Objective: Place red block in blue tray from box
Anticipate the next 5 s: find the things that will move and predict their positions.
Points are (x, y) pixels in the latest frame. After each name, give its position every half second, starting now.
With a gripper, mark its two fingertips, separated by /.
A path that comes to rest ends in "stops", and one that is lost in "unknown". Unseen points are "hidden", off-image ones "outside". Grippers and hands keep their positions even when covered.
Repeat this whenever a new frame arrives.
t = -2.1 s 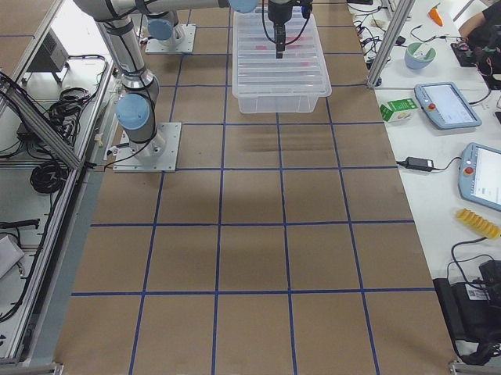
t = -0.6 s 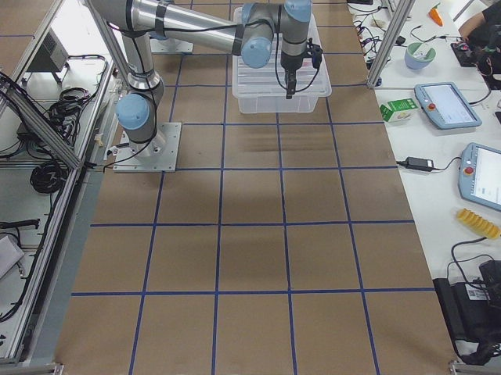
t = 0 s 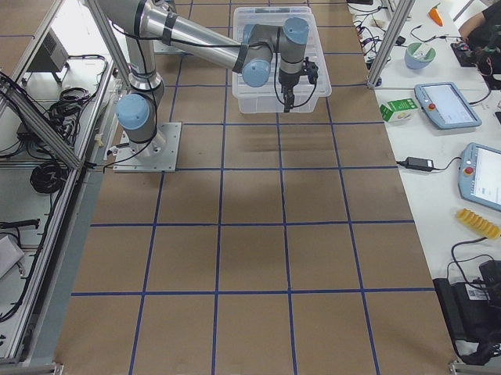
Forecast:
clear plastic box lid: (279, 50) (281, 61) (282, 69) (283, 75) stops
robot gripper: (287, 112)/(287, 108) (290, 125)/(290, 120) (292, 134)/(292, 130) (293, 141)/(293, 137) (293, 139)/(293, 134) (286, 113)/(286, 108) (279, 87)/(279, 82) (276, 65)/(276, 61) (277, 56)/(277, 52) stops

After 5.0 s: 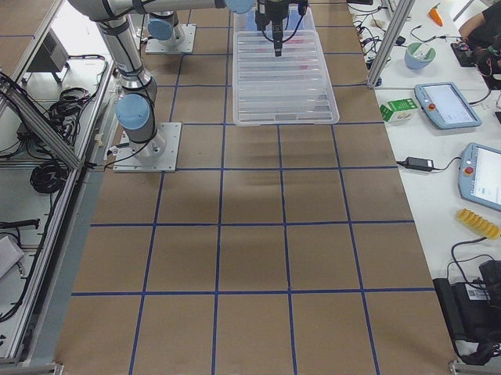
clear plastic box lid: (283, 75) (283, 75) (283, 75) (283, 75) (283, 75) (283, 75) (283, 74) (282, 70) (282, 64) (280, 56) (279, 47)
robot gripper: (278, 56)/(278, 52) (278, 56)/(278, 52) (280, 63)/(280, 59) (285, 82)/(285, 78) (290, 101)/(290, 97) (293, 123)/(293, 119) (289, 148)/(289, 143) (287, 142)/(287, 137) (286, 134)/(286, 129) (286, 122)/(286, 117) (286, 109)/(286, 105)

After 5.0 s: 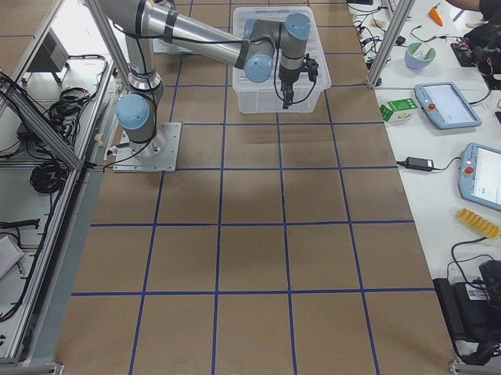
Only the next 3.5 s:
robot gripper: (286, 109)/(286, 105) (283, 91)/(283, 86) (280, 72)/(280, 68) (278, 57)/(278, 53) stops

